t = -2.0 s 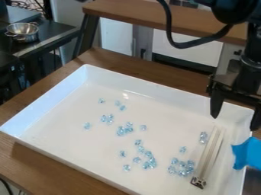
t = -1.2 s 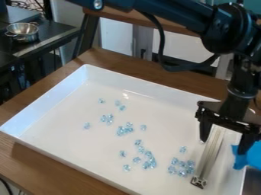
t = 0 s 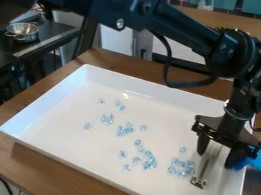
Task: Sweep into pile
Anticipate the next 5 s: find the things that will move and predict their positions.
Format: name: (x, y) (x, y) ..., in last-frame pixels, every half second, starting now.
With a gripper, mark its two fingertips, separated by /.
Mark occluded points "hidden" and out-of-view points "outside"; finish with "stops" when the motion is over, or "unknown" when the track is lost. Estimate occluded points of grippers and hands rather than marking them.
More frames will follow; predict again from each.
aluminum extrusion bar: (208, 158) (194, 154) (181, 150) (161, 143) (115, 122) (80, 118) (52, 114) (67, 119) (114, 129) (162, 145) (152, 166)
blue crystal beads: (146, 144) (141, 142) (136, 141) (128, 138) (107, 130) (82, 125) (62, 122) (64, 124) stops
black robot gripper: (200, 155)/(228, 168) (187, 150)/(211, 162) (175, 145)/(194, 155) (156, 138)/(171, 146) (114, 117)/(126, 125) (79, 112)/(91, 120) (54, 106)/(65, 114) (68, 113)/(82, 120) (112, 123)/(128, 128) (154, 140)/(173, 145) (146, 158)/(163, 165)

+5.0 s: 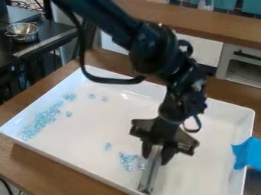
aluminum extrusion bar: (152, 166) (142, 163) (106, 146) (71, 133) (55, 129) (77, 112) (108, 99) (117, 103) (114, 102) (105, 104) (84, 106)
blue crystal beads: (64, 124) (64, 124) (58, 123) (52, 121) (49, 121) (48, 121) (49, 121) (49, 121) (49, 121) (48, 121) (46, 121)
black robot gripper: (146, 158)/(163, 165) (137, 155)/(154, 162) (104, 139)/(118, 146) (72, 125)/(84, 133) (58, 120)/(70, 128) (76, 107)/(89, 112) (101, 98)/(116, 99) (108, 104)/(123, 102) (105, 103)/(119, 101) (97, 105)/(111, 102) (76, 107)/(91, 106)

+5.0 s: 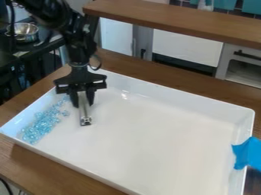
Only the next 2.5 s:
aluminum extrusion bar: (84, 106) (76, 109) (75, 112) (114, 126) (154, 139) (193, 152)
black robot gripper: (76, 107)/(91, 106) (69, 110)/(84, 108) (68, 114)/(83, 112) (106, 125)/(123, 125) (145, 135)/(162, 137) (184, 146)/(202, 150)

